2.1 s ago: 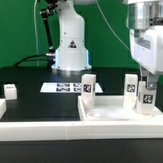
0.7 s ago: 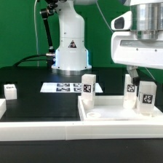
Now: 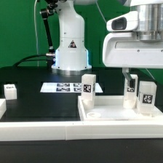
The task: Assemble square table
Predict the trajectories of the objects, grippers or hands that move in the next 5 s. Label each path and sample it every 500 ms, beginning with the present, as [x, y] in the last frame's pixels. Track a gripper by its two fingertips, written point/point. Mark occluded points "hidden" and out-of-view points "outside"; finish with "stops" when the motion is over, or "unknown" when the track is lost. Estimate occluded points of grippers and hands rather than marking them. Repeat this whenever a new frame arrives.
gripper: [135, 87]/outside [133, 89]/outside [141, 88]/[155, 88] [140, 88]/[154, 89] [140, 88]/[152, 90] [143, 88]/[151, 91] [146, 88]/[150, 91] [146, 87]/[153, 93] [142, 87]/[162, 93] [137, 88]/outside [135, 89]/outside

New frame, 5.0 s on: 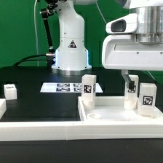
gripper: [135, 89]/outside [132, 90]/outside [140, 90]/[154, 90] [141, 90]/[154, 91] [142, 90]/[153, 92] [145, 90]/[151, 93] [143, 90]/[153, 94] [140, 89]/[162, 94] [135, 91]/outside [133, 92]/outside [132, 93]/outside

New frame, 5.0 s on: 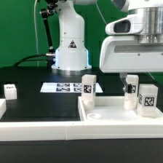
gripper: [132, 93]/outside [140, 92]/[155, 92] [140, 92]/[154, 93] [141, 92]/[152, 94] [145, 92]/[152, 94] [147, 92]/[151, 95] [146, 90]/[155, 97] [142, 90]/outside [137, 91]/outside [134, 93]/outside [134, 94]/[159, 93]

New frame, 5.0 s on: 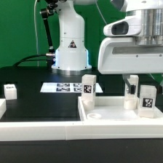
gripper: [134, 94]/[159, 93] [139, 93]/[153, 93] [140, 93]/[153, 94] [142, 93]/[152, 95] [144, 93]/[151, 96] [146, 93]/[150, 96] [141, 90]/[159, 97] [136, 91]/[162, 96] [135, 92]/outside [134, 93]/outside [132, 94]/[161, 92]

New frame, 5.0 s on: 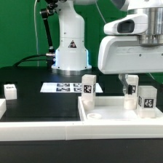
white table leg with markers: [147, 103] [145, 103] [145, 103] [146, 103] [146, 103] [146, 103] [146, 103] [146, 103] [146, 103] [144, 103] [143, 103]
gripper: [132, 94]/[161, 92] [139, 93]/[153, 93] [140, 92]/[153, 93] [138, 92]/[155, 94] [133, 92]/[162, 96] [133, 92]/[162, 96] [141, 93]/[153, 95] [143, 92]/[151, 95] [146, 92]/[148, 95] [145, 92]/[145, 95] [143, 92]/[144, 97]

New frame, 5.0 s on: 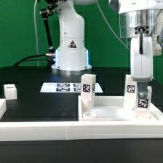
gripper: [143, 92]/[144, 97] [132, 81]/[137, 87] [122, 79]/[127, 84] [107, 81]/[119, 85] [97, 81]/[110, 85] [80, 85]/[107, 88] [72, 87]/[101, 88] [56, 88]/[84, 87] [41, 86]/[67, 85] [35, 85]/[60, 85] [16, 82]/[40, 82]

